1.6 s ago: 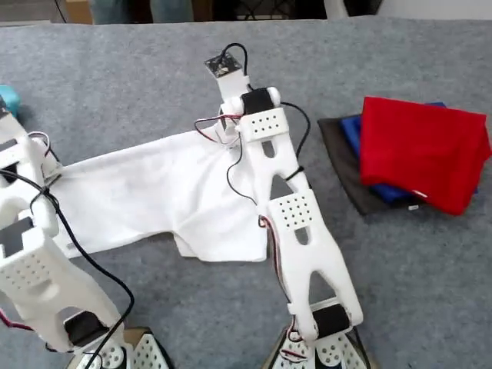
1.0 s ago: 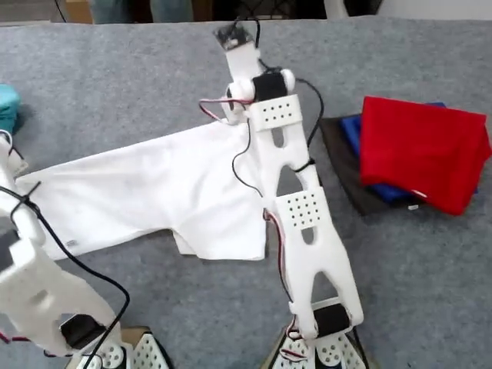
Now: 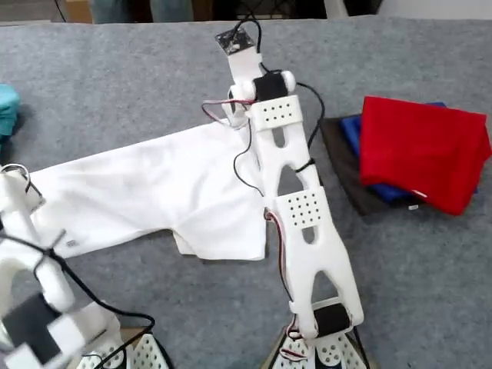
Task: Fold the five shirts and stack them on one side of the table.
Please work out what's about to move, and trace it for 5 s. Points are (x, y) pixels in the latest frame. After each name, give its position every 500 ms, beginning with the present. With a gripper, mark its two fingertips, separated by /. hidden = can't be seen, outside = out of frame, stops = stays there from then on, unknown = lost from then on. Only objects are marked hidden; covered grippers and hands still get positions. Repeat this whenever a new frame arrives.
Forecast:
white shirt: (152, 191) (152, 191) (152, 191) (152, 191) (152, 191) (150, 191) (143, 189) (138, 188) (133, 188) stops
left gripper: (36, 210)/(27, 213) (37, 231)/(26, 234) (35, 248)/(24, 251) (26, 248)/(16, 251) (17, 248)/(8, 252) (12, 249)/(3, 255) stops
right gripper: (243, 131)/(249, 129) (232, 167)/(243, 165) (222, 201)/(236, 199) (213, 225)/(226, 225) (205, 248)/(216, 251) (205, 244)/(211, 245) (203, 217)/(209, 216) (199, 193)/(205, 191) (194, 171)/(200, 169) (191, 148)/(196, 146) (194, 181)/(201, 178)

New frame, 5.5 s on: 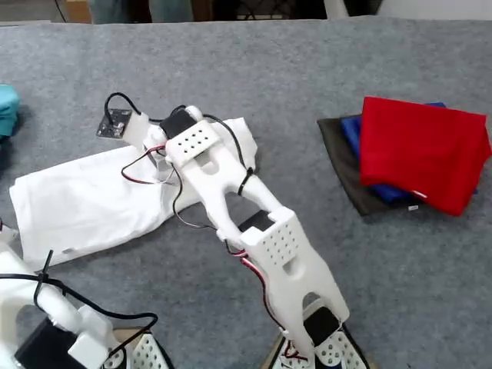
white shirt: (129, 188) (129, 188) (129, 188) (129, 188) (129, 188) (130, 188) (130, 188) (141, 184) (157, 178) (174, 172) (184, 168)
left gripper: (15, 246)/(5, 251) (15, 246)/(5, 251) (15, 246)/(5, 251) (20, 234)/(7, 242) (30, 215)/(8, 227) (36, 210)/(17, 222) (39, 215)/(31, 222) (70, 203)/(65, 207) (119, 179)/(114, 182) (167, 156)/(162, 156) (203, 149)/(198, 149)
right gripper: (171, 172)/(179, 169) (175, 180)/(184, 177) (165, 189)/(174, 186) (161, 178)/(170, 175) (167, 154)/(177, 150) (172, 144)/(182, 140) (176, 144)/(188, 139) (227, 134)/(240, 130) (310, 117)/(323, 114) (392, 99)/(406, 98) (407, 96)/(421, 95)

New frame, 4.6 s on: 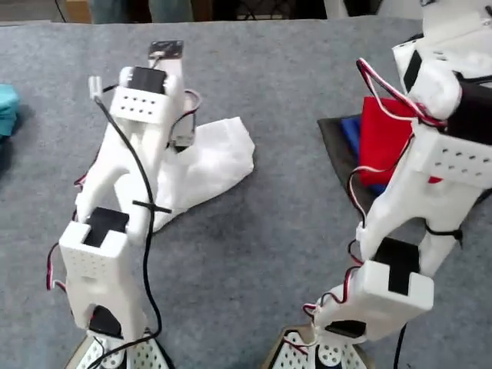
white shirt: (177, 171) (185, 167) (194, 164) (197, 163) (197, 163) (194, 163) stops
left gripper: (177, 151)/(172, 151) (209, 149)/(205, 149) (242, 146)/(238, 146) (267, 128)/(237, 129) (146, 118)/(124, 118) (145, 147)/(136, 146) (139, 140)/(131, 140) (129, 124)/(117, 125) (116, 107)/(101, 109) (114, 95)/(95, 98) (114, 95)/(95, 98)
right gripper: (409, 96)/(423, 95) (406, 96)/(420, 95) (404, 96)/(417, 95) (387, 95)/(401, 95) (275, 108)/(294, 107) (245, 154)/(260, 151) (257, 157)/(272, 154) (264, 154)/(283, 152) (249, 166)/(269, 163) (234, 160)/(255, 154) (226, 160)/(241, 156)

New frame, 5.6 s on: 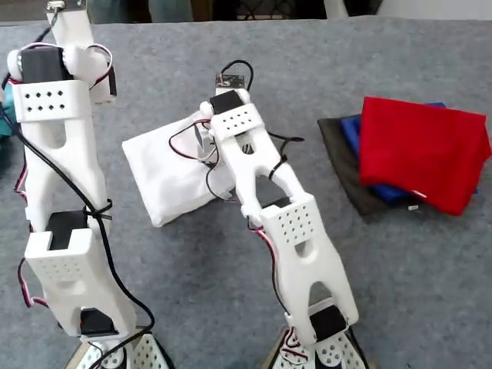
white shirt: (190, 164) (228, 141) (282, 120) (388, 111) (423, 128) (416, 139) (413, 144) stops
teal shirt: (3, 112) (3, 112) (3, 112) (3, 112) (3, 112) hidden (3, 112) (3, 112) (6, 115) (20, 143) (57, 194)
left gripper: (114, 95)/(95, 98) (114, 95)/(95, 98) (114, 95)/(95, 98) (114, 95)/(95, 98) (104, 98)/(84, 103) (54, 112)/(31, 126) outside outside outside (86, 183)/(78, 183) (95, 206)/(52, 208)
right gripper: (217, 161)/(224, 158) (262, 147)/(269, 144) (320, 132)/(327, 131) (417, 121)/(423, 122) (454, 135)/(462, 136) (445, 139)/(459, 142) (426, 132)/(442, 135) (397, 116)/(415, 119) (370, 109)/(388, 111) (337, 107)/(354, 108) (260, 121)/(276, 118)

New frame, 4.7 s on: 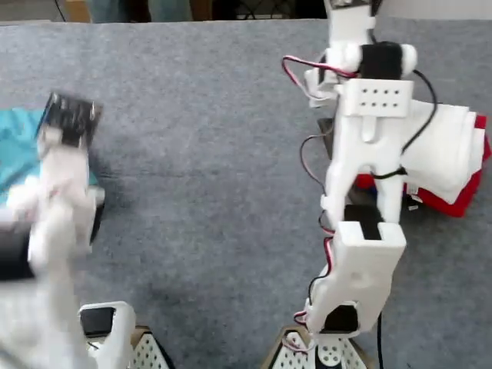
teal shirt: (28, 160) (77, 216) (80, 220) (81, 222) (81, 222) (79, 223) (62, 216) (45, 209) (101, 198) (205, 207) (245, 220)
left gripper: (86, 183)/(78, 183) (101, 222)/(35, 225) (52, 237)/(13, 241) (31, 254)/(2, 260) (37, 266)/(9, 273) (12, 257)/(6, 261) outside outside (247, 164)/(241, 159) (317, 150)/(311, 146) (311, 155)/(304, 151)
right gripper: (322, 107)/(339, 107) (218, 130)/(234, 125) (189, 144)/(204, 139) (167, 157)/(181, 151) (167, 157)/(181, 151) (167, 157)/(181, 151) (211, 136)/(225, 131) (255, 115)/(270, 112) (329, 101)/(346, 101) (396, 101)/(413, 103) (383, 125)/(401, 126)

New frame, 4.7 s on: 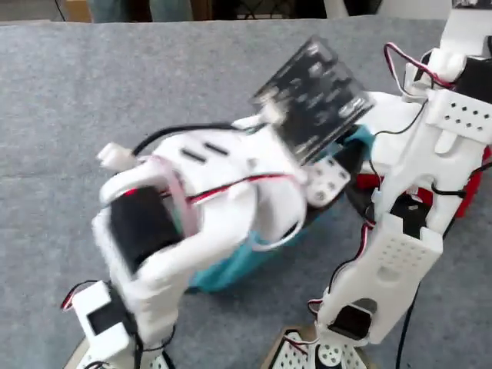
teal shirt: (248, 217) (244, 222) (240, 226) (237, 230) (224, 225) (198, 207) (166, 186) (145, 176) (142, 183) (154, 201) (165, 219)
left gripper: (364, 141)/(357, 137) (275, 165)/(268, 160) (185, 188)/(179, 183) (128, 200)/(122, 195) (99, 187)/(93, 183) (58, 177)/(51, 175) (29, 188)/(23, 189) (9, 204)/(4, 207) (4, 229)/(1, 232) (7, 234)/(3, 238) (9, 231)/(5, 234)
right gripper: (415, 103)/(432, 106) (362, 140)/(381, 139) (308, 178)/(330, 172) (277, 211)/(295, 204) (269, 201)/(276, 198) (256, 156)/(264, 154) (233, 142)/(244, 138) (220, 143)/(232, 139) (219, 166)/(230, 163) (245, 212)/(254, 207) (253, 215)/(270, 221)

